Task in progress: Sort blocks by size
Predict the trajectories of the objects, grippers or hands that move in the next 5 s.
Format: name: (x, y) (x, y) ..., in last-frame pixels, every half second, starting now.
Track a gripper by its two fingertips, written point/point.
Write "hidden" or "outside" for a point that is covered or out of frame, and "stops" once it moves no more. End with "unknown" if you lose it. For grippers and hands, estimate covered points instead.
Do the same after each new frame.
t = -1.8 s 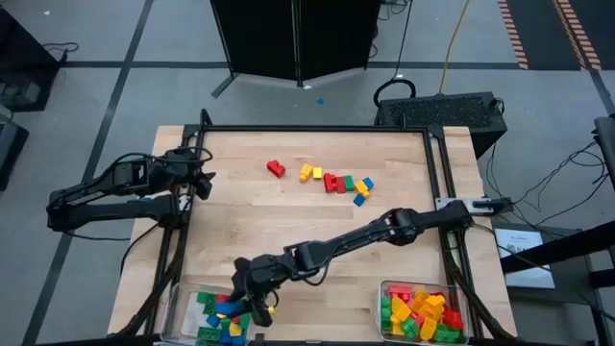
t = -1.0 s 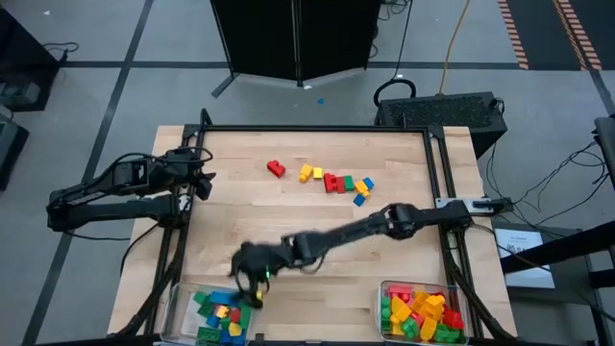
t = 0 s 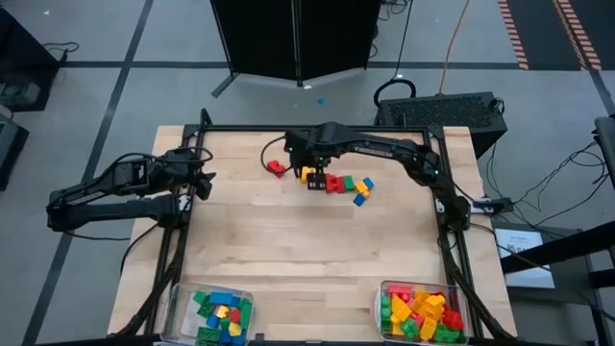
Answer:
small yellow block: hidden (317, 173) (317, 173) (317, 173) (316, 172) (315, 172) (314, 174) hidden hidden (308, 181) (306, 181)
robot's right gripper: (312, 175)/(313, 158) (313, 177)/(312, 160) (316, 179)/(315, 163) (315, 176)/(316, 161) (319, 178)/(320, 162) (319, 174)/(319, 166) (323, 176)/(323, 176) (316, 183)/(316, 183) (302, 184)/(307, 168) (312, 190)/(316, 173) (311, 185)/(313, 177)

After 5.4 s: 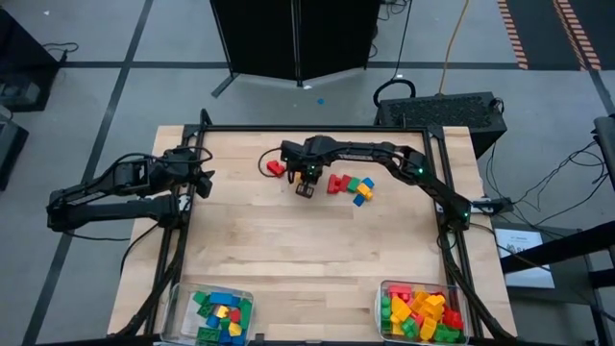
robot's right gripper: (310, 181)/(310, 181) (306, 184)/(306, 182) (311, 186)/(306, 172) (299, 186)/(294, 173) (307, 191)/(303, 181) (307, 190)/(307, 186) (253, 224)/(254, 219) (220, 305)/(218, 300) (225, 313)/(223, 300) (259, 219)/(265, 202) (339, 172)/(347, 160)

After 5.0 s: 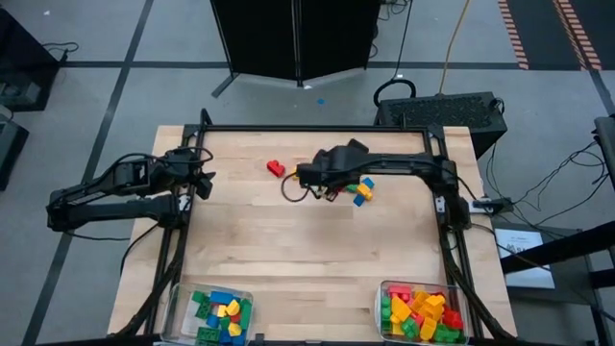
small red block: (345, 183) hidden (344, 183) (343, 183) (342, 186) (341, 188) hidden (248, 257) hidden hidden hidden
robot's right gripper: (339, 172)/(347, 160) (337, 181)/(349, 177) (335, 174)/(348, 171) (340, 177)/(353, 176) (338, 183)/(345, 182) (334, 170)/(341, 169) (260, 206)/(263, 201) (228, 283)/(227, 275) (228, 304)/(228, 297) (222, 301)/(223, 281) (313, 198)/(323, 183)

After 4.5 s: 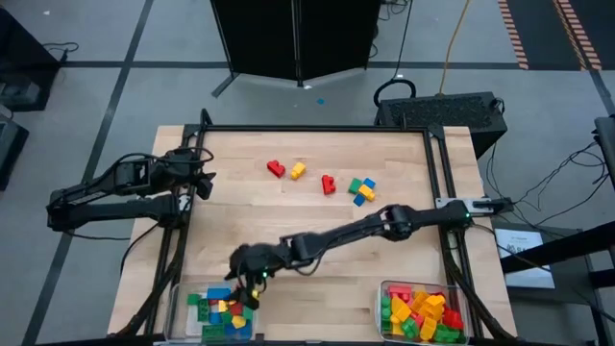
small blue block: (359, 200) (359, 200) (359, 200) hidden hidden hidden hidden hidden hidden (264, 233) (254, 260)
robot's right gripper: (222, 301)/(223, 281) (313, 198)/(323, 183) (345, 187)/(358, 180) (362, 198)/(376, 195) (344, 199)/(358, 200) (355, 202)/(368, 205) (357, 196)/(370, 200) (357, 198)/(369, 201) (351, 201)/(358, 202) (271, 219)/(276, 216) (233, 287)/(233, 279)

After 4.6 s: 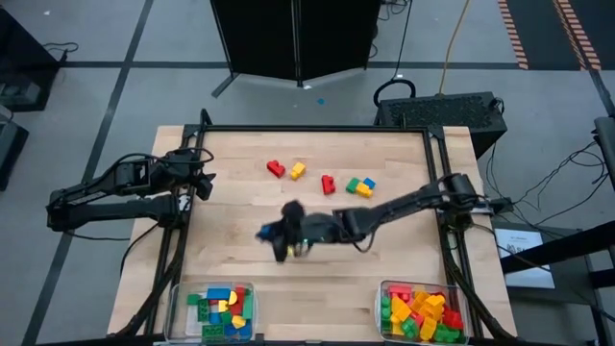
small blue block: (264, 233) (252, 267) (239, 302) (229, 330) stops
long yellow block: (363, 190) (363, 190) (363, 190) (363, 190) (363, 190) (363, 190) hidden hidden hidden hidden (404, 308)
robot's right gripper: (259, 231)/(263, 226) (226, 293)/(226, 285) (230, 304)/(232, 294) (242, 269)/(248, 249) (330, 180)/(340, 165) (355, 190)/(367, 179) (362, 194)/(374, 185) (353, 200)/(363, 191) (352, 201)/(357, 197) (346, 216)/(351, 210) (391, 282)/(398, 277)

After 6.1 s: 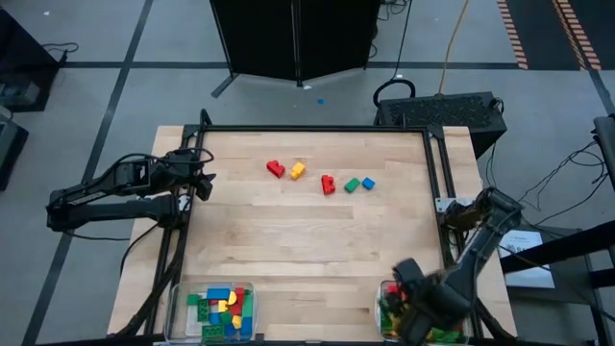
robot's right gripper: (396, 300)/(417, 290) (358, 200)/(378, 197) (359, 178)/(376, 181) (362, 179)/(375, 189) (359, 174)/(370, 185) (361, 178)/(368, 185) (352, 177)/(360, 181) (360, 210)/(369, 210) (400, 278)/(411, 278) (445, 309)/(457, 307) (425, 304)/(444, 299)

